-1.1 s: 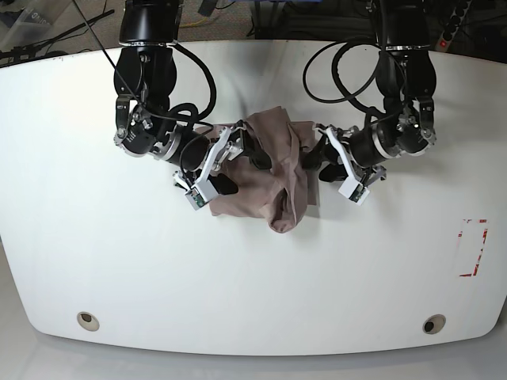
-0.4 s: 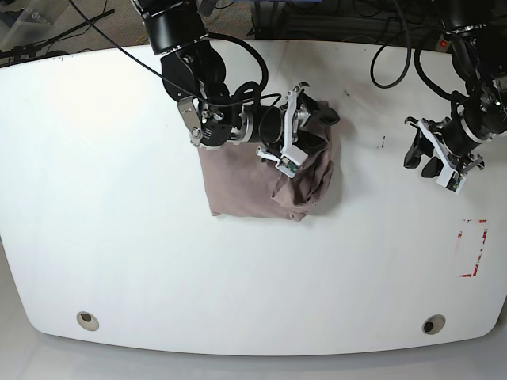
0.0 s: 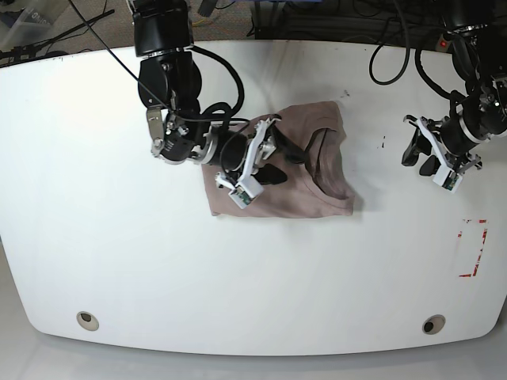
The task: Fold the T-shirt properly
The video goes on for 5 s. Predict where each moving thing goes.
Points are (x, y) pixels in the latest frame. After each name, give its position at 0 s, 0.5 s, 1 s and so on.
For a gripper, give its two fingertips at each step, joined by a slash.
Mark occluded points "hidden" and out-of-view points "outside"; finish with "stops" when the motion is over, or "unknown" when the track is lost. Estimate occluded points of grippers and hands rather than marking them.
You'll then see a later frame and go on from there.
dusty pink T-shirt: (276, 165) (274, 164) (272, 164) (275, 172) (278, 173) (295, 172) (313, 173) (315, 175) (359, 181) (439, 171) (487, 144)
robot's left gripper: (418, 178)/(404, 169) (349, 152)/(337, 138) (316, 148)/(306, 133) (346, 182)/(336, 167) (316, 167)/(305, 151) (326, 176)/(315, 162) (370, 205)/(356, 191) (352, 194)/(324, 179) (351, 182)/(326, 170) (486, 161)/(463, 155) outside
robot's right gripper: (302, 163)/(286, 178) (271, 196)/(255, 206) (224, 201)/(207, 208) (212, 199)/(194, 209) (203, 200)/(194, 206) (227, 168)/(221, 172) (299, 119)/(294, 125) (264, 142)/(258, 148) (245, 155)/(239, 160) (213, 174)/(206, 177) (215, 161)/(208, 165)

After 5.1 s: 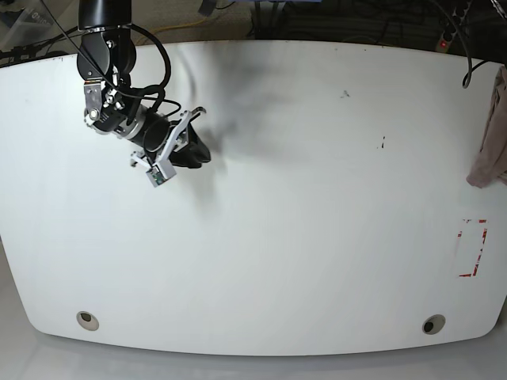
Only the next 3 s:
robot's left gripper: outside (462, 205)/(438, 200) (407, 145)/(381, 138) (390, 37)/(364, 30) outside outside (362, 8)/(342, 8)
robot's right gripper: (208, 161)/(201, 165) (157, 186)/(148, 189) (128, 128)/(120, 129) (122, 41)/(115, 42) outside outside (186, 13)/(180, 13)

